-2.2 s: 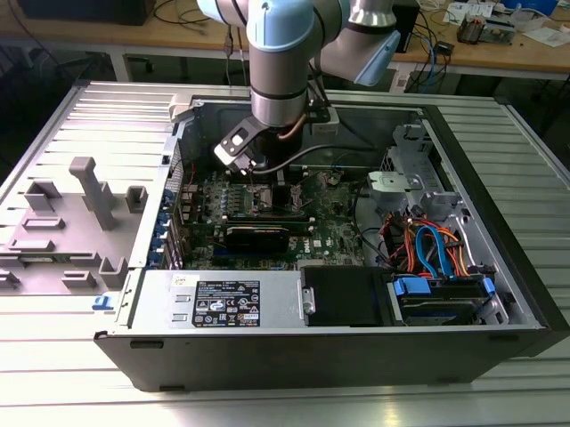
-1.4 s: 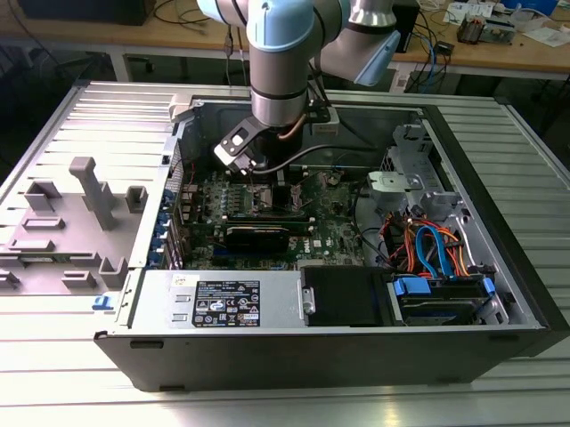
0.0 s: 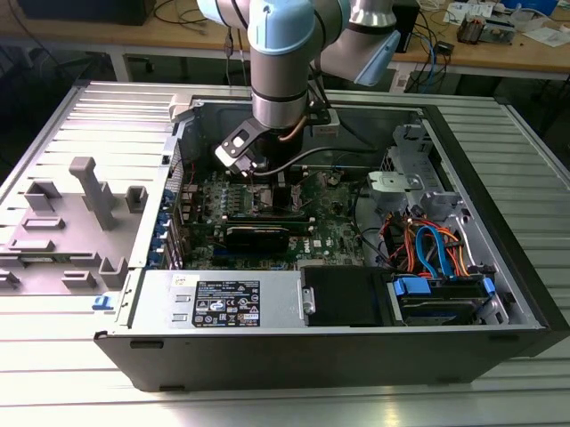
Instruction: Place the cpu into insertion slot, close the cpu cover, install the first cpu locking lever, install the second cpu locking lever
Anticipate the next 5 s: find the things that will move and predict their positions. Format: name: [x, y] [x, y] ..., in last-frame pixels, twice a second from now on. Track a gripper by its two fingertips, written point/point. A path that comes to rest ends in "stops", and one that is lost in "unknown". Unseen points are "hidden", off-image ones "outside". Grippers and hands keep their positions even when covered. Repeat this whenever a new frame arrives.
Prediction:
gripper: [278, 211]/[276, 191] [278, 211]/[276, 191] [278, 212]/[276, 189] [278, 210]/[276, 187] [278, 206]/[276, 190] [278, 200]/[277, 193] [277, 195]/[277, 195] stops

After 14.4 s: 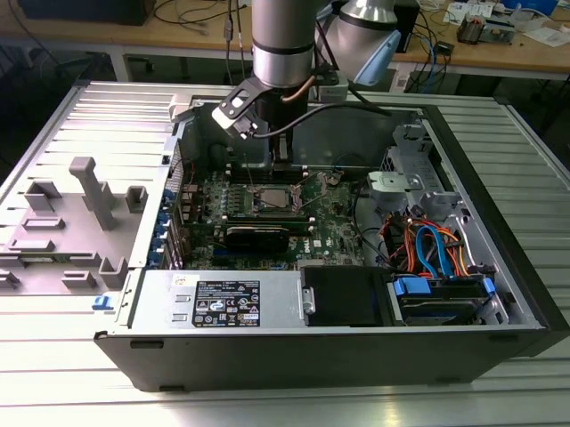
gripper: [278, 177]/[278, 176] [278, 176]/[278, 176] [278, 176]/[278, 176] [281, 176]/[281, 176] [285, 176]/[285, 176] [290, 177]/[290, 176] [298, 177]/[298, 177] [302, 177]/[302, 177] stops

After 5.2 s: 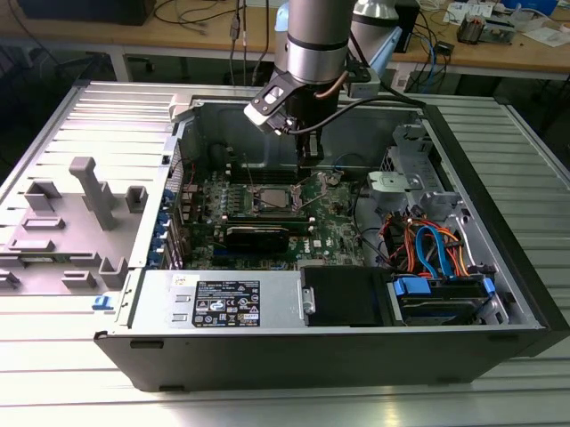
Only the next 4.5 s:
gripper: [303, 175]/[303, 174] [305, 175]/[305, 175] [306, 175]/[306, 175] [308, 175]/[308, 175] [309, 175]/[309, 175] [311, 175]/[311, 175] [313, 175]/[313, 175] [315, 175]/[315, 175] stops

